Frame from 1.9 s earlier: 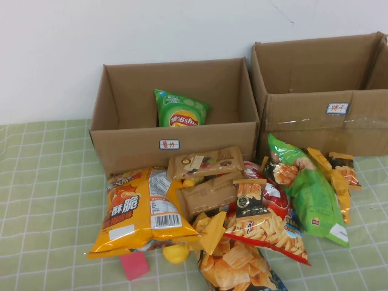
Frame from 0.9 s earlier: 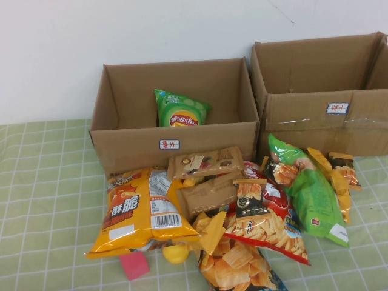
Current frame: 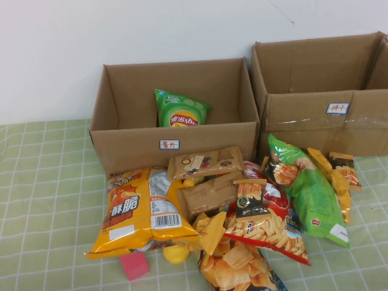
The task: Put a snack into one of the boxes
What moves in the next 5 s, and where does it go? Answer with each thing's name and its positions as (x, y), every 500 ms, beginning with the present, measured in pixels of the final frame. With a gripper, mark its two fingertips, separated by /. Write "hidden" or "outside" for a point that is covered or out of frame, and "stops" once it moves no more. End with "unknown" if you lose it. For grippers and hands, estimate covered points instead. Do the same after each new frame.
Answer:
large yellow chip bag: (143, 212) (143, 212) (143, 212) (143, 212) (143, 212) (143, 212) (149, 211) (155, 210) (168, 170) (155, 113) (155, 102)
brown biscuit packet with fruit picture: (206, 163) (206, 163) (206, 163) (206, 163) (206, 163) (206, 163) (209, 162) (213, 162) (222, 152) (218, 163) (215, 169)
small black and gold snack packet: (251, 199) (251, 199) (251, 199) (251, 199) (251, 199) (251, 199) (252, 200) (253, 201) (252, 201) (240, 202) (233, 202)
robot's left gripper: outside outside outside (0, 225)/(0, 225) (79, 237)/(85, 236) (92, 220)/(128, 213) (120, 235)/(145, 227) (143, 216)/(144, 215) (150, 160)/(150, 160) (121, 20)/(121, 20) (137, 93)/(153, 89)

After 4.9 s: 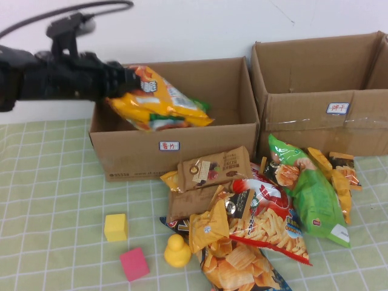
small yellow snack packet: (341, 194) (341, 194) (341, 194) (341, 194) (341, 194) (341, 194) (341, 194) (341, 194) (343, 193) (345, 191) (343, 180)
robot's left gripper: (136, 83)/(143, 81) (133, 52)/(142, 50) (148, 73)/(148, 73) (166, 107)/(166, 107) (103, 31)/(103, 31) (32, 84)/(32, 84) outside outside outside outside outside
robot's right gripper: outside outside outside outside outside outside (370, 233)/(374, 231) (334, 159)/(358, 158) (333, 195)/(358, 191) (343, 207)/(362, 205) (339, 194)/(351, 193)

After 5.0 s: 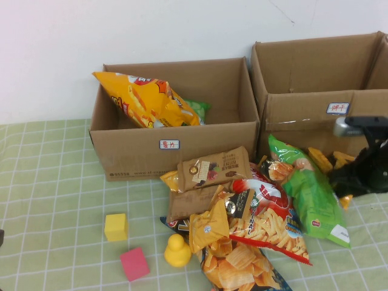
small yellow snack packet: (343, 180) (332, 122) (325, 68) (321, 35) hidden hidden hidden hidden hidden hidden hidden
small yellow snack packet: (321, 165) (321, 165) (321, 165) (321, 165) (321, 165) (321, 165) (321, 165) (319, 163) (316, 158) (313, 129) (310, 83)
brown biscuit packet with fruit picture: (215, 169) (215, 169) (215, 169) (215, 169) (215, 169) (215, 169) (215, 169) (212, 170) (208, 171) stops
robot's right gripper: (339, 194)/(351, 193) (327, 139)/(339, 138) (333, 37)/(346, 35) (289, 52)/(313, 51) (334, 101)/(360, 92) (338, 182)/(363, 172) (325, 179)/(349, 173) (306, 172)/(329, 164) (312, 170)/(321, 167) (318, 132)/(328, 129) (344, 10)/(357, 7)

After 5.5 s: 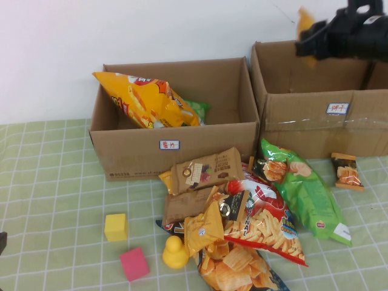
robot's right gripper: (302, 39)/(317, 34) (290, 38)/(307, 32) (351, 80)/(351, 80) outside outside stops

